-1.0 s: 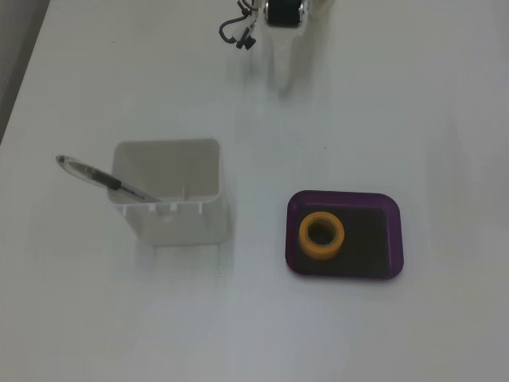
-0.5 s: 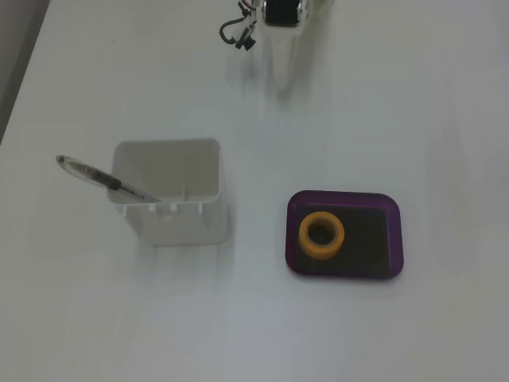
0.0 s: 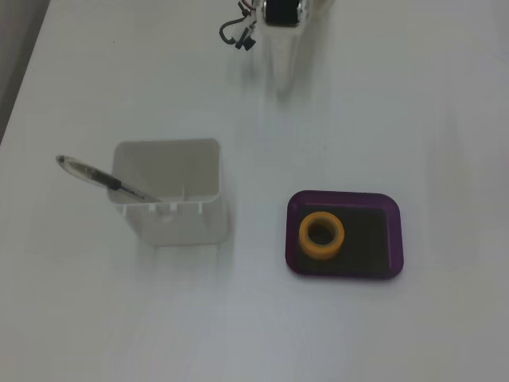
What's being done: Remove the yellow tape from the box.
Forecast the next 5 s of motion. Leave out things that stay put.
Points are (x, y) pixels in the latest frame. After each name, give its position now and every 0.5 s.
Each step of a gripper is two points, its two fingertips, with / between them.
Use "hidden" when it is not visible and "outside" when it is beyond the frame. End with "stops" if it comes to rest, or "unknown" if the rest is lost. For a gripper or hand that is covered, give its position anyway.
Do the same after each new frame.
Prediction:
yellow tape roll: (321, 236) (321, 236) (321, 236) (321, 236) (321, 236) (321, 236) (321, 236) (321, 234) (321, 233) (325, 225) (322, 184)
gripper: (282, 80)/(281, 81) (280, 61)/(279, 61) (293, 67)/(293, 69) (358, 156)/(366, 174) (329, 211)/(333, 231) (329, 211)/(333, 231) (329, 210)/(332, 230) (326, 201)/(330, 222) (325, 206)/(329, 224) (328, 210)/(328, 210) (336, 120)/(337, 121)

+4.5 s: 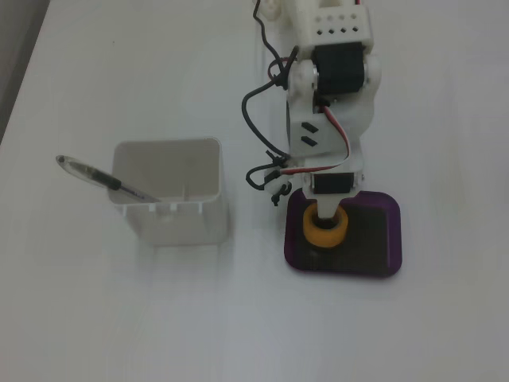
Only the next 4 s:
yellow tape roll: (325, 225) (322, 184) (319, 143) (317, 149) stops
gripper: (328, 210)/(328, 210) (336, 120)/(337, 121) (319, 128)/(319, 129) (319, 121)/(320, 129) (317, 43)/(320, 51) (284, 61)/(283, 66) (284, 78)/(283, 84) (285, 76)/(285, 76) (285, 76)/(285, 76)

